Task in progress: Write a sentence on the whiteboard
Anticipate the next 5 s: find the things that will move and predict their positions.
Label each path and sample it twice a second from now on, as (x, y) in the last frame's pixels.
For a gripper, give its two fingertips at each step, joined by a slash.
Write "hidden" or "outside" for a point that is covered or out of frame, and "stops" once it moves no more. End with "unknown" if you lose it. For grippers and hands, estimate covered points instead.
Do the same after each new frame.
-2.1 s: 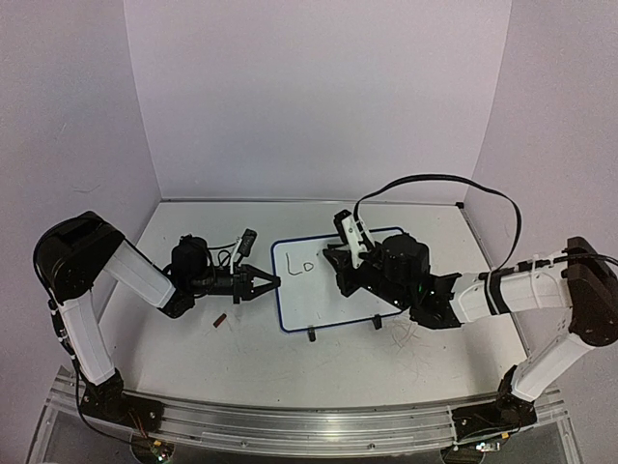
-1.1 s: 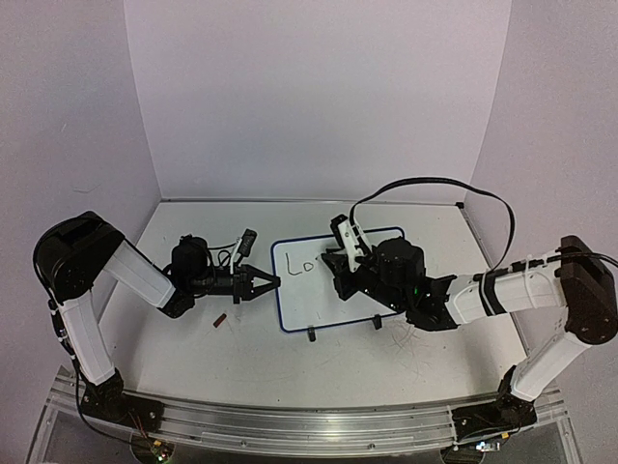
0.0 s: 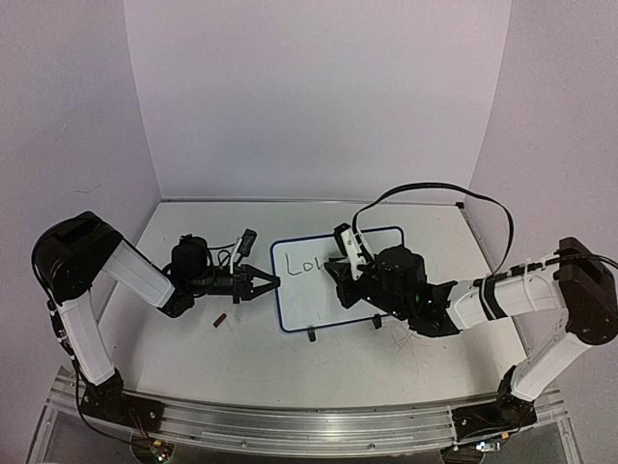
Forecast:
whiteboard marker: (334, 265) (337, 261) (341, 255) stops
right gripper: (328, 260)/(323, 265) (331, 256)/(326, 261) (335, 250)/(330, 256) stops

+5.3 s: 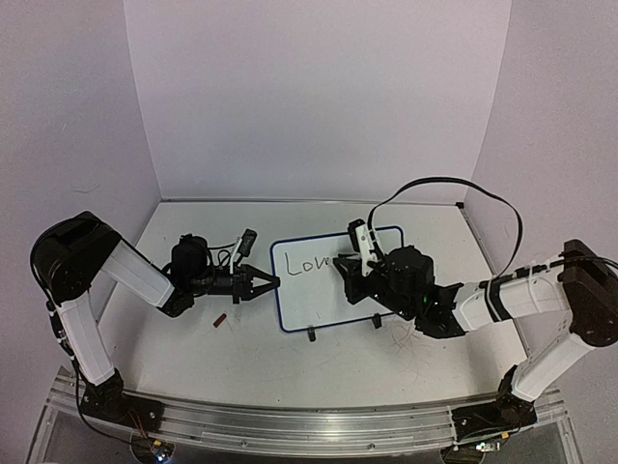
whiteboard marker: (344, 260) (353, 260) (362, 253) (363, 251) (361, 256) (359, 262) (364, 256) stops
right gripper: (338, 255)/(333, 261) (347, 255)/(343, 261) (356, 247)/(351, 253) (357, 246)/(352, 252) (355, 251)/(351, 257) (354, 257)/(349, 262) (358, 251)/(353, 257) (357, 247)/(352, 253) (355, 242)/(351, 248) (356, 245)/(351, 251) (357, 247)/(352, 252)

